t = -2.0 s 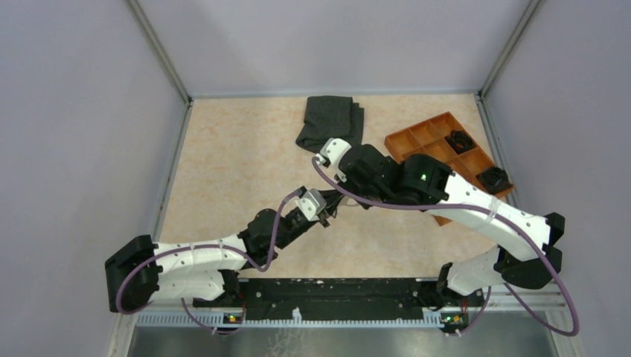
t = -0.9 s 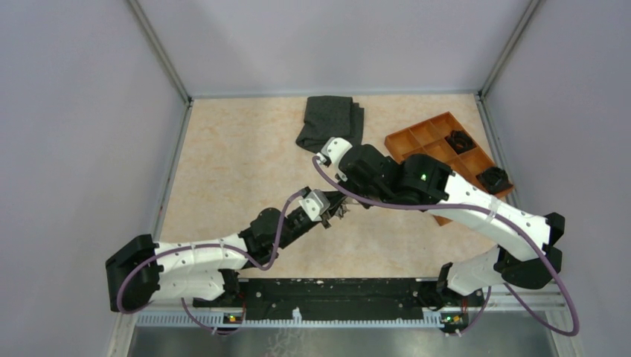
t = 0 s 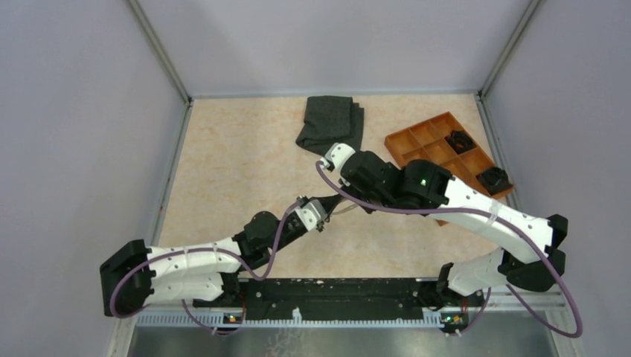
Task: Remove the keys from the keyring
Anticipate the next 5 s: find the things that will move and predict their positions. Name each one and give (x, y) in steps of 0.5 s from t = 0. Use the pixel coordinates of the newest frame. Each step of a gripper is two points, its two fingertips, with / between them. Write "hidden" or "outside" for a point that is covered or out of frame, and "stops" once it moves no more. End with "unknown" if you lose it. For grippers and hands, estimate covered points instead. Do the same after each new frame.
key with yellow tag: (326, 219) hidden hidden hidden hidden hidden (337, 214) (342, 208) stops

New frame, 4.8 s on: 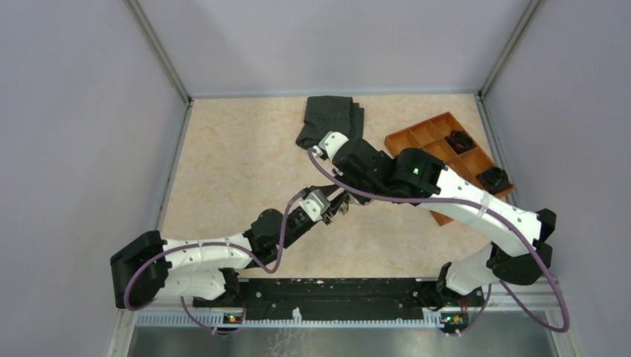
large metal keyring: (353, 197) (353, 197) (354, 198) (349, 200) (351, 202) (345, 202) (335, 200) (335, 204) (336, 207) (337, 210) (337, 212)
key with yellow tag: (343, 209) (342, 209) (340, 210) (331, 215) (338, 209) (330, 210) (316, 214) (314, 219) (315, 221) stops
robot's left gripper: (346, 182)/(351, 188) (347, 182)/(350, 186) (348, 182)/(350, 185) (349, 185)/(349, 185) (344, 196)/(344, 196) (336, 192)/(336, 192) (324, 187)/(324, 187) (327, 193)/(327, 193) (328, 195)/(328, 195) stops
robot's right gripper: (355, 185)/(356, 185) (355, 186)/(355, 185) (355, 186)/(355, 186) (357, 186)/(358, 185) (368, 189)/(368, 189) (370, 193)/(371, 192) (369, 199)/(369, 198) (357, 198)/(368, 195) (352, 196)/(366, 188) (337, 204)/(345, 196) (338, 202)/(338, 202)

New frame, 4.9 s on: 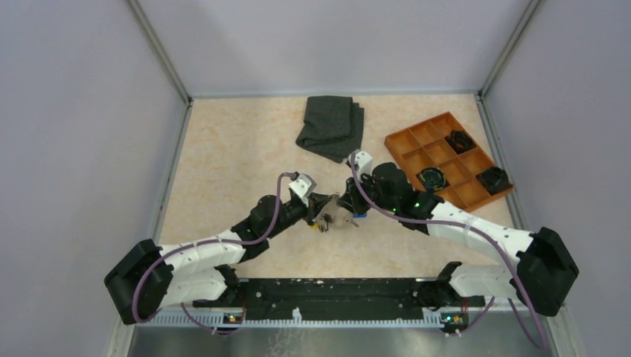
large metal keyring: (337, 212) (334, 202) (333, 185) (332, 181) (331, 178) (329, 177) (322, 188) (321, 192) (320, 197) stops
robot's left gripper: (330, 198)/(330, 198) (326, 184)/(335, 191) (301, 178)/(313, 177) (310, 184)/(319, 178) (315, 177)/(317, 174) (317, 167)/(317, 167) (317, 176)/(317, 176) (318, 194)/(318, 194) (317, 191)/(317, 191) (316, 180)/(316, 180) (316, 177)/(316, 177)
robot's right gripper: (338, 202)/(339, 201) (337, 194)/(338, 194) (348, 179)/(348, 180) (347, 181)/(347, 181) (344, 179)/(344, 179) (346, 181)/(346, 184) (343, 187)/(356, 185) (346, 211)/(352, 197) (350, 229)/(353, 212) (341, 232)/(343, 217) (336, 225)/(338, 213)

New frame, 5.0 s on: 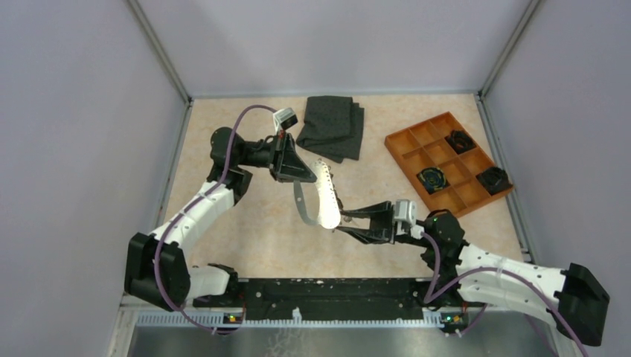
large metal keyring: (317, 196) (318, 197) (319, 198) (320, 198) (320, 198) (321, 201) (326, 205) (335, 210) (340, 212) (350, 222) (343, 232)
robot's left gripper: (316, 177)/(316, 177) (317, 177)/(317, 177) (319, 179)/(319, 179) (320, 180)/(320, 180) (321, 180)/(321, 180) (320, 183)/(320, 183) (325, 186)/(325, 186) (318, 194)/(320, 194) (305, 191)/(313, 193) (303, 177)/(310, 185) (333, 195)/(333, 214)
robot's right gripper: (336, 225)/(338, 213) (333, 221)/(335, 211) (332, 218)/(334, 209) (330, 218)/(331, 211) (329, 217)/(330, 213) (331, 205)/(331, 205) (351, 203)/(351, 203) (350, 202)/(351, 201) (352, 196)/(352, 195) (350, 200)/(350, 199) (343, 211)/(343, 210)

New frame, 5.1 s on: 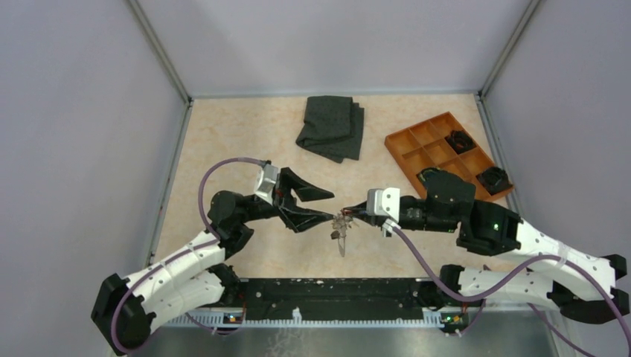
large metal keyring: (341, 234) (342, 235) (344, 239) (346, 243) (348, 245) (347, 246) (347, 246) (349, 245) (345, 245) (339, 245) (333, 247)
key with yellow tag: (335, 233) (341, 231) (340, 238) (339, 246) (334, 249) (334, 250) (334, 251) (329, 252) (316, 255) (308, 251) (305, 246)
robot's left gripper: (333, 195)/(333, 214) (335, 205)/(335, 220) (342, 209)/(339, 232) (346, 217)/(341, 234) (345, 223)/(340, 235) (344, 229)/(340, 237) (347, 226)/(339, 240) (346, 235)/(345, 235) (347, 232)/(347, 232) (339, 235)/(339, 235) (335, 235)/(335, 235)

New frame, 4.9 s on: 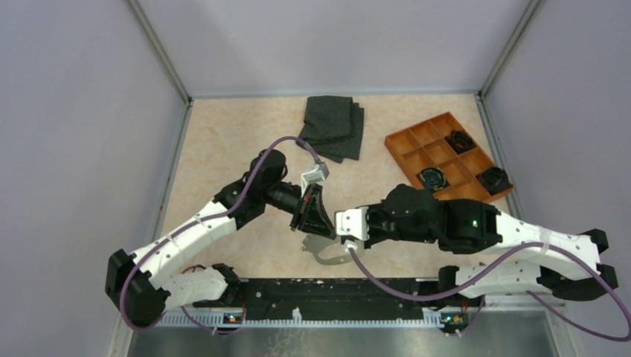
large metal keyring: (333, 247) (331, 249) (329, 249) (326, 244) (327, 239) (327, 232) (327, 228) (329, 225) stops
robot's left gripper: (336, 234)/(336, 234) (335, 238)/(335, 238) (334, 239)/(334, 239) (333, 232)/(333, 232) (333, 229)/(333, 229) (335, 225)/(335, 225) (333, 224)/(333, 224) (332, 219)/(332, 219) stops
robot's right gripper: (347, 218)/(347, 217) (344, 219)/(344, 218) (340, 221)/(340, 220) (340, 230)/(340, 230) (337, 224)/(337, 223) (337, 220)/(337, 220) (338, 215)/(338, 214) (338, 208)/(338, 208) (341, 206)/(341, 205) (339, 208)/(339, 207) (340, 211)/(340, 210)

